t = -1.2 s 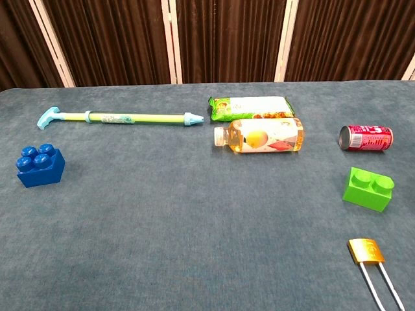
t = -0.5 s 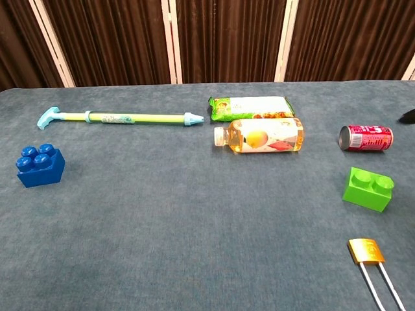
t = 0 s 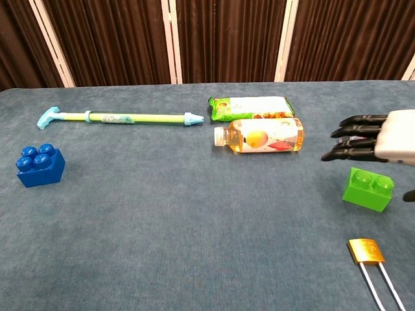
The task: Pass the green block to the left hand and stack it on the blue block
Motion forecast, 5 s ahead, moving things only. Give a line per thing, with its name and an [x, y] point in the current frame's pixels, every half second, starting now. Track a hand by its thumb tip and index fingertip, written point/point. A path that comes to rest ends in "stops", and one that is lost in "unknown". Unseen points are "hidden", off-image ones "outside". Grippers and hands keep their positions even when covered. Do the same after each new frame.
green toy block: [368, 189] [367, 189] [333, 181] [236, 176] [175, 194] [171, 200] [171, 200] [171, 200] [171, 200] [172, 199] [165, 179]
left robot hand: outside outside outside outside outside outside outside outside [113, 193]/[177, 132] [157, 211]/[211, 170] [153, 197]/[184, 166]
right robot hand: [404, 198]/[322, 159] [394, 200]/[324, 176] [356, 188]/[311, 174] [258, 182]/[210, 173] [197, 199]/[146, 198] [204, 190]/[134, 194] [264, 150]/[173, 138] [329, 126]/[248, 85] outside outside outside

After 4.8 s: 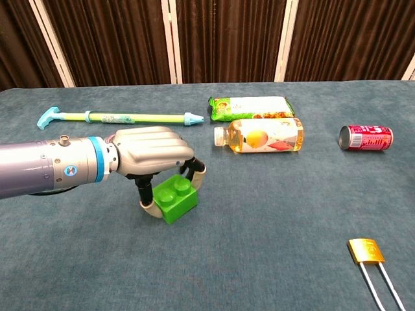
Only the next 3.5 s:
green toy block: [174, 198] [133, 152] [39, 123] [16, 137] [21, 143] [26, 148] [29, 151] [30, 153]
left robot hand: [161, 216]/[195, 187] [126, 171]/[153, 136] [40, 140]/[55, 104] [18, 151]/[27, 117] [26, 156]/[33, 123] [32, 160]/[39, 128] [35, 164]/[43, 132] [18, 152]/[34, 104]

